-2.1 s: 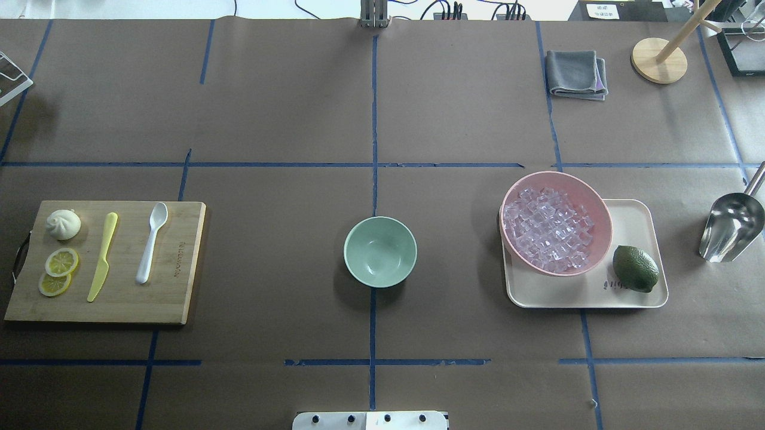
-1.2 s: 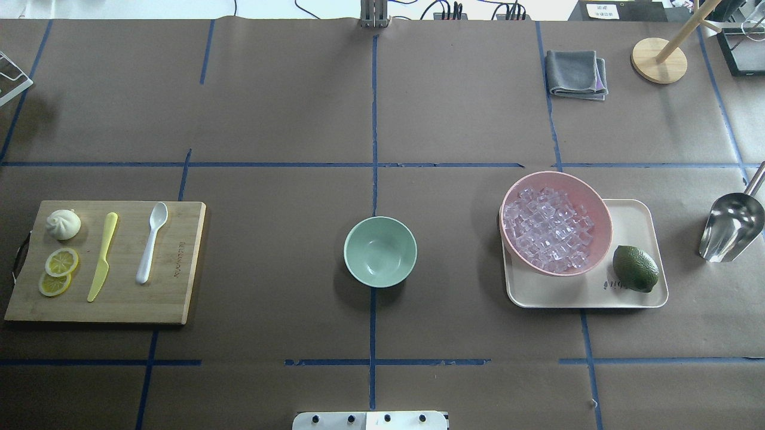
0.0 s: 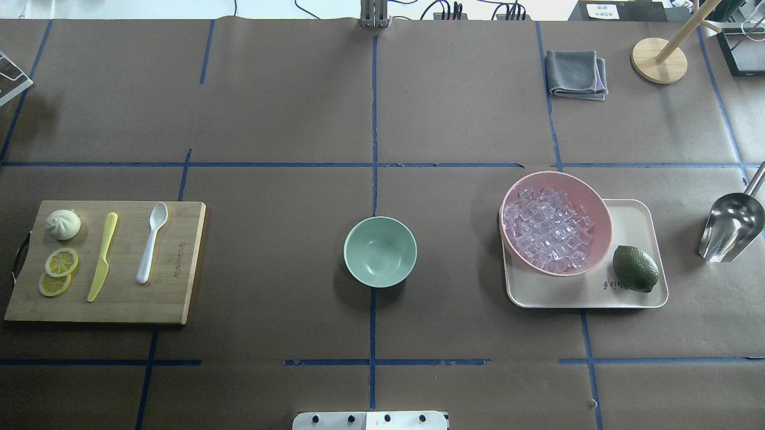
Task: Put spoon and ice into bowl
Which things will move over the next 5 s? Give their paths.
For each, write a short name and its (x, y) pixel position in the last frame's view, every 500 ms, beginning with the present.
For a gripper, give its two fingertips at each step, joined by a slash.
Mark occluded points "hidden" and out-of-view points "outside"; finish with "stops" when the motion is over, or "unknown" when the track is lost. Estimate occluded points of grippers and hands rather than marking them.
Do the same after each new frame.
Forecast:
white plastic spoon: (152, 240) (152, 240) (152, 240) (152, 240) (152, 240) (152, 240) (152, 240) (153, 240) (187, 224) (256, 218) (327, 238)
robot's left gripper: outside (44, 189)/(86, 196) (106, 217)/(149, 225) (118, 231)/(161, 239) (124, 241)/(166, 250) (130, 245)/(164, 252) (137, 245)/(166, 250) (149, 246)/(157, 248) (178, 232)/(186, 233) (251, 218)/(259, 220) (322, 247)/(330, 250)

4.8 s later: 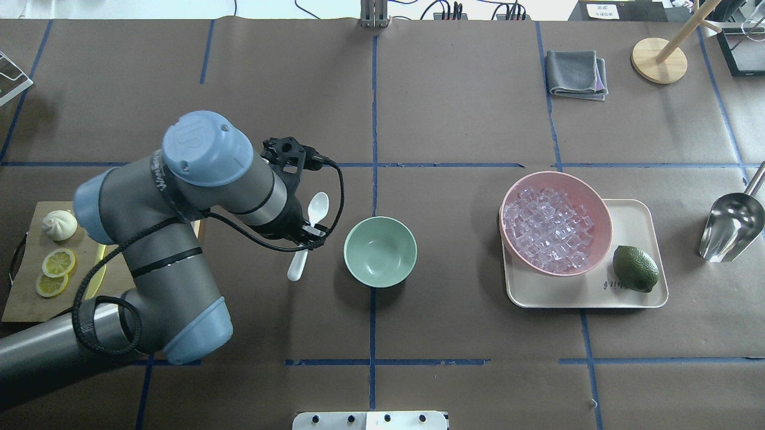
white plastic spoon: (308, 234) (358, 245) (370, 255) (375, 265) stops
robot's left gripper: (301, 239)/(310, 242) (354, 250)/(362, 252) (366, 268)/(374, 271) (357, 267)/(388, 279) (315, 231)/(358, 244) (238, 188)/(280, 205) (105, 158)/(154, 173) outside outside outside outside
robot's right gripper: outside outside outside outside outside outside outside (727, 162)/outside (688, 161)/(736, 157) (614, 164)/(664, 160) (544, 202)/(591, 190)

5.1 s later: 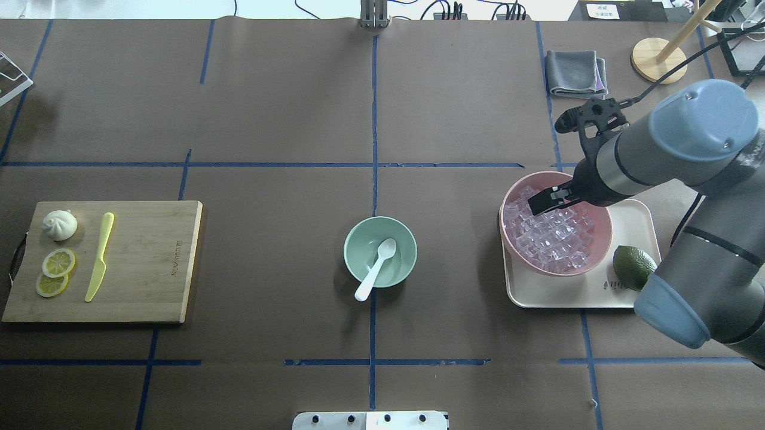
clear ice cube: (556, 234) (556, 234) (556, 234) (556, 234) (556, 234) (556, 234) (546, 222) (503, 223) (435, 240) hidden hidden
robot's right gripper: (535, 211)/(580, 197) (535, 230)/(573, 208) (547, 237)/(582, 216) (550, 235)/(577, 218) (552, 235)/(576, 220) (559, 232)/(569, 226) (552, 225)/(562, 221) (499, 220)/(510, 220) (430, 236)/(442, 238) (390, 249)/(401, 252) (385, 248)/(396, 251)

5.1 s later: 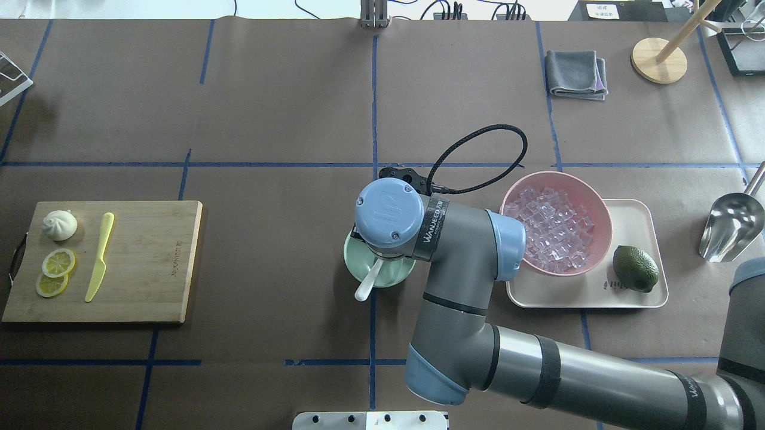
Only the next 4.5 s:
robot's right gripper: (385, 248)/(396, 251) (372, 245)/(405, 252) (366, 216)/(414, 226) (443, 168)/(494, 169) (603, 151)/(653, 139) outside outside stops

